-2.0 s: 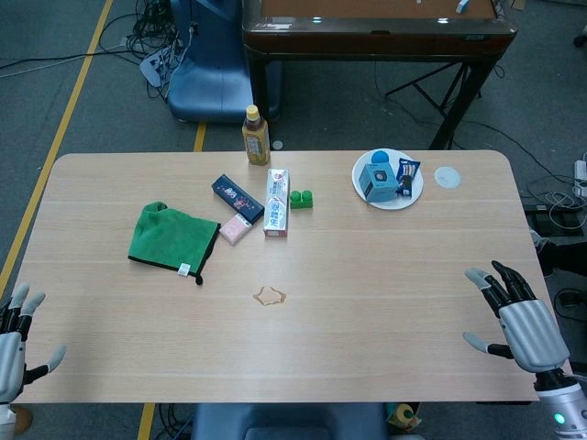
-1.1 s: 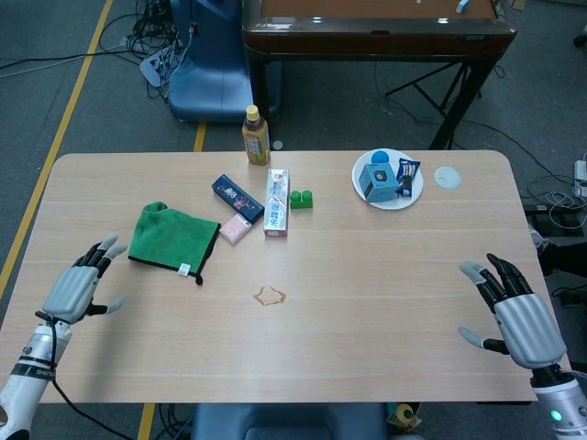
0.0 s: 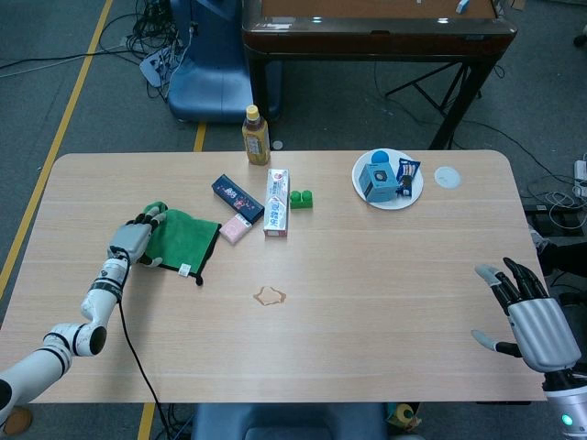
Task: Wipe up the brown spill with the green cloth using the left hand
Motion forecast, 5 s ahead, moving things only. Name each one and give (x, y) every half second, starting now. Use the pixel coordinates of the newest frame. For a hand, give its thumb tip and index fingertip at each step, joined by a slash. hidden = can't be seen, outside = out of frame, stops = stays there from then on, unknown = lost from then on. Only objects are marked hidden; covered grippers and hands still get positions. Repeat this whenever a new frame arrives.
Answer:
green cloth: (175, 241) (176, 245) (178, 272) (181, 271) (180, 274) (184, 283) (224, 294) (252, 303) (267, 310) (256, 295) (233, 277)
left robot hand: (160, 259)/(165, 215) (164, 272)/(170, 246) (162, 293)/(170, 269) (160, 284)/(168, 245) (164, 289)/(172, 259) (175, 290)/(178, 271) (218, 299)/(221, 282) (255, 316)/(262, 298) (280, 330)/(290, 311) (267, 308)/(274, 291) (243, 290)/(249, 272)
right robot hand: (471, 331)/(475, 267) (472, 332)/(476, 268) (470, 333)/(472, 269) (472, 334)/(476, 270) (474, 335)/(479, 270) (472, 335)/(476, 271) (475, 335)/(480, 271) stops

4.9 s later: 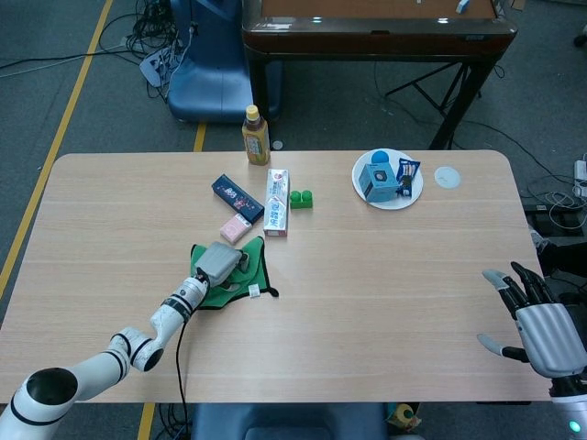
green cloth: (229, 274) (248, 288) (245, 289) (215, 267) (203, 261) (203, 261) (203, 262) (204, 261) (193, 251) (186, 248) (184, 247)
left robot hand: (238, 286)/(244, 269) (263, 306)/(270, 286) (260, 299)/(268, 278) (205, 264)/(210, 243) (183, 249)/(187, 228) (182, 249)/(189, 218) (198, 266)/(209, 219) (197, 271)/(211, 222) (179, 259)/(192, 210) (179, 253)/(188, 203) (149, 268)/(148, 213)

